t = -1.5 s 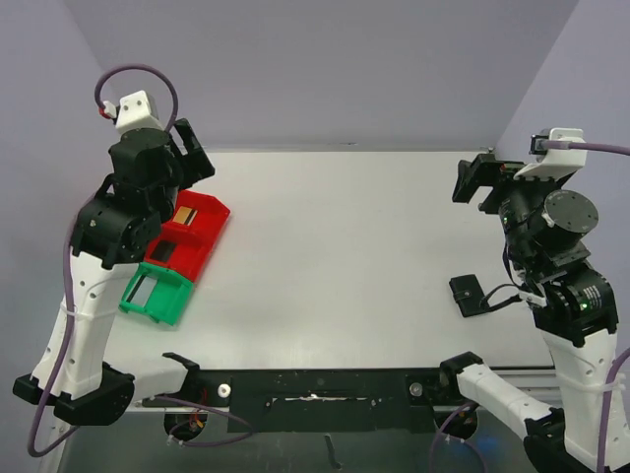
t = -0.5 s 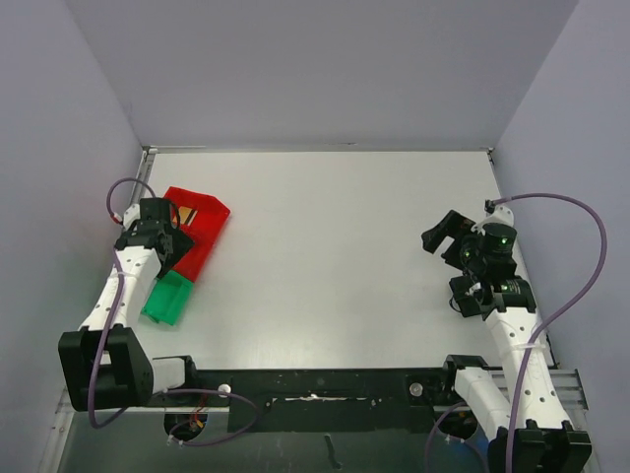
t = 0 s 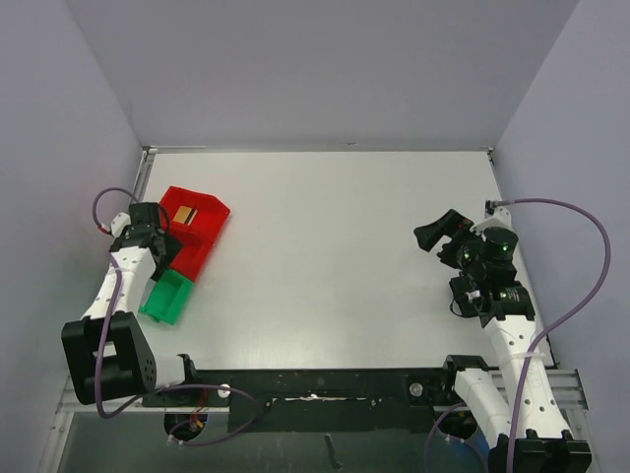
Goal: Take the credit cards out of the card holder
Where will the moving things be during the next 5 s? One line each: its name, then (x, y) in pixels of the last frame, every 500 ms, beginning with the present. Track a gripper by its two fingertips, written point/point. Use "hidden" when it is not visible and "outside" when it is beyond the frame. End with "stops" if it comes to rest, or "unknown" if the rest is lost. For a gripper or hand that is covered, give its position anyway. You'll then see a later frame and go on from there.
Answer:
green and red three-bin tray: (177, 255) (198, 250) (219, 244) (247, 238) (285, 233) (309, 235) (317, 235) stops
black card holder: (470, 296) (470, 296) (470, 296) (470, 296) (470, 296) (470, 296) (470, 296) (470, 296) (468, 295) (456, 288) (429, 289)
robot's left gripper: (164, 269)/(174, 255) (169, 265)/(173, 261) (185, 261)/(188, 257) (224, 244)/(228, 241) (266, 234)/(271, 232) (289, 242)/(294, 240) (294, 241)/(300, 240) (286, 232)/(306, 226) (256, 234)/(278, 227) (234, 243)/(258, 238) (220, 265)/(245, 263)
robot's right gripper: (417, 229)/(441, 244) (418, 227)/(441, 241) (420, 229)/(444, 245) (424, 236)/(450, 253) (428, 239)/(455, 255) (431, 243)/(459, 260) (437, 245)/(467, 264) (457, 256)/(486, 280) (489, 270)/(509, 301) (437, 275)/(462, 293) (415, 268)/(444, 282)

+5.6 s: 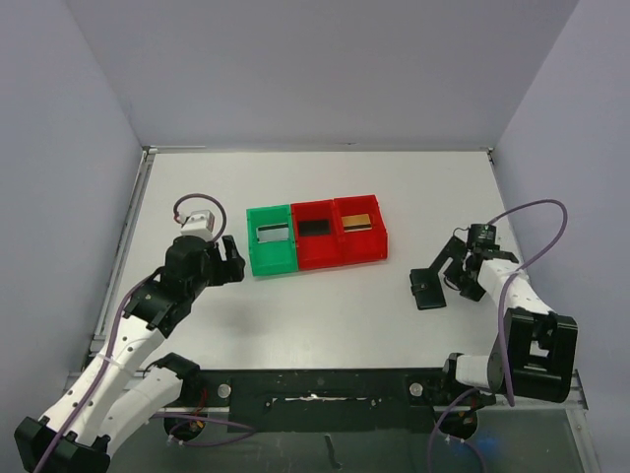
black card holder: (427, 289) (391, 294) (344, 305) (342, 310) (342, 310) (342, 311) (348, 316) (354, 321) (352, 321) (351, 321) (348, 318)
robot's left gripper: (217, 263)/(243, 260) (217, 263)/(242, 260) (218, 264)/(243, 262) (217, 265)/(242, 262) (257, 268)/(277, 266) (315, 294)/(332, 298) (330, 303)/(338, 305) (345, 350)/(351, 352) (319, 308)/(334, 310) (332, 313)/(343, 316) (328, 330)/(334, 331)
robot's right gripper: (434, 273)/(458, 292) (381, 282)/(406, 290) (331, 297)/(361, 304) (340, 299)/(371, 307) (342, 320)/(365, 333) (358, 307)/(372, 323) (358, 306)/(367, 319) (349, 286)/(363, 295) (365, 307)/(383, 320) (357, 313)/(369, 323) (345, 284)/(364, 291)

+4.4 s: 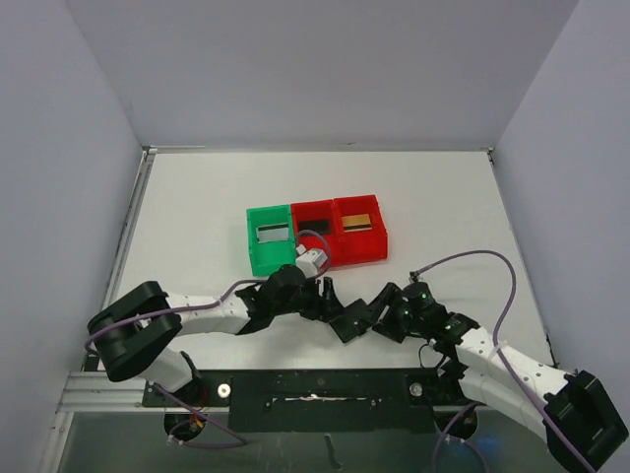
robot's left gripper: (331, 306)/(345, 310) (329, 328)/(335, 329) (320, 320)/(328, 320) (307, 313)/(316, 313) (307, 315)/(318, 315) (318, 311)/(333, 311) (336, 311)/(344, 312) (337, 313)/(344, 313) (334, 313)/(343, 313) (319, 315)/(329, 314) (303, 310)/(313, 309)
robot's right gripper: (358, 314)/(371, 326) (345, 293)/(361, 301) (349, 304)/(366, 307) (342, 309)/(355, 310) (347, 312)/(351, 313) (349, 311)/(351, 312) (353, 313)/(355, 313) (367, 310)/(372, 312) (373, 288)/(400, 305) (358, 299)/(387, 311) (347, 306)/(371, 312)

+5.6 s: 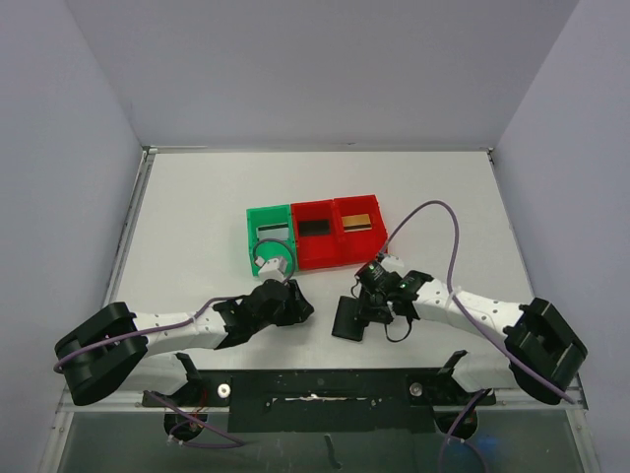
black card holder: (350, 318) (350, 318) (350, 318) (345, 317) (328, 311) (321, 309) (325, 308) (331, 307) stops
robot's left gripper: (302, 310)/(312, 309) (307, 311)/(318, 310) (317, 310)/(328, 310) (326, 303)/(339, 304) (296, 303)/(314, 300) (274, 298)/(292, 292) (292, 300)/(310, 297) (320, 306)/(334, 304) (352, 303)/(358, 304) (351, 315)/(355, 315) (342, 324)/(346, 324)
robot's right gripper: (358, 315)/(367, 318) (366, 316)/(373, 319) (372, 318)/(377, 320) (372, 318)/(372, 318) (343, 293)/(344, 293) (317, 291)/(317, 291) (363, 304)/(364, 304) (365, 306)/(366, 306) (370, 300)/(380, 305) (363, 281)/(363, 281) (347, 298)/(349, 299)

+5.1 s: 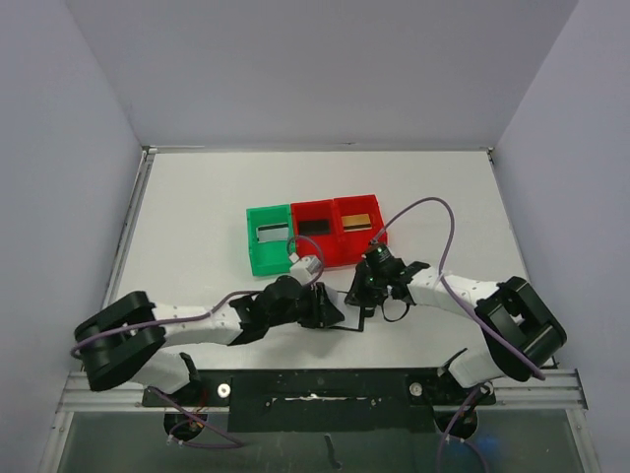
robot's left gripper: (337, 316)/(343, 316) (292, 308)/(301, 306) (279, 302)/(287, 299) (273, 301)/(282, 298) (281, 304)/(290, 302) (306, 307)/(316, 307) (332, 313)/(342, 315) (347, 314)/(356, 316) (353, 327)/(358, 329) (336, 320)/(342, 322) (277, 299)/(289, 295)
robot's right gripper: (346, 302)/(349, 303) (327, 298)/(347, 301) (313, 294)/(344, 297) (313, 300)/(338, 300) (323, 300)/(335, 302) (325, 300)/(336, 304) (325, 300)/(336, 304) (330, 290)/(351, 297) (346, 286)/(354, 288) (325, 302)/(343, 305) (312, 300)/(340, 301)

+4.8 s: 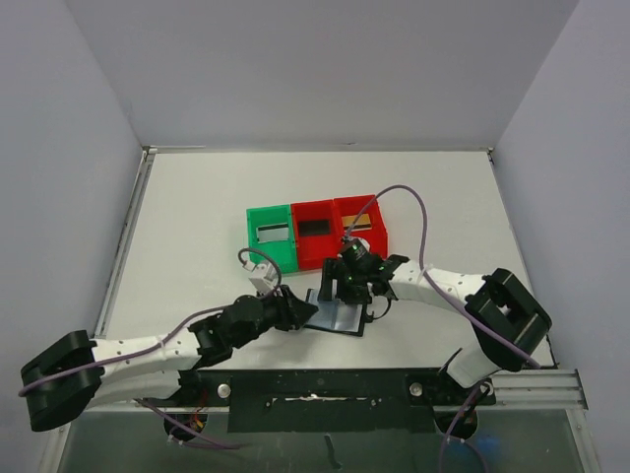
robot's left gripper: (308, 306)/(317, 307) (265, 307)/(278, 302) (267, 314)/(281, 310) (278, 309)/(291, 306) (311, 307)/(322, 309) (332, 312)/(342, 315) (326, 308)/(337, 311) (316, 297)/(327, 298) (332, 305)/(341, 304) (348, 305)/(355, 305) (339, 312)/(345, 313)
robot's right gripper: (319, 299)/(343, 302) (311, 300)/(340, 301) (314, 301)/(337, 302) (314, 302)/(334, 303) (314, 301)/(335, 303) (315, 297)/(341, 300) (341, 278)/(370, 286) (341, 280)/(356, 286) (344, 301)/(350, 304) (350, 305)/(353, 307) (353, 308)/(355, 310)

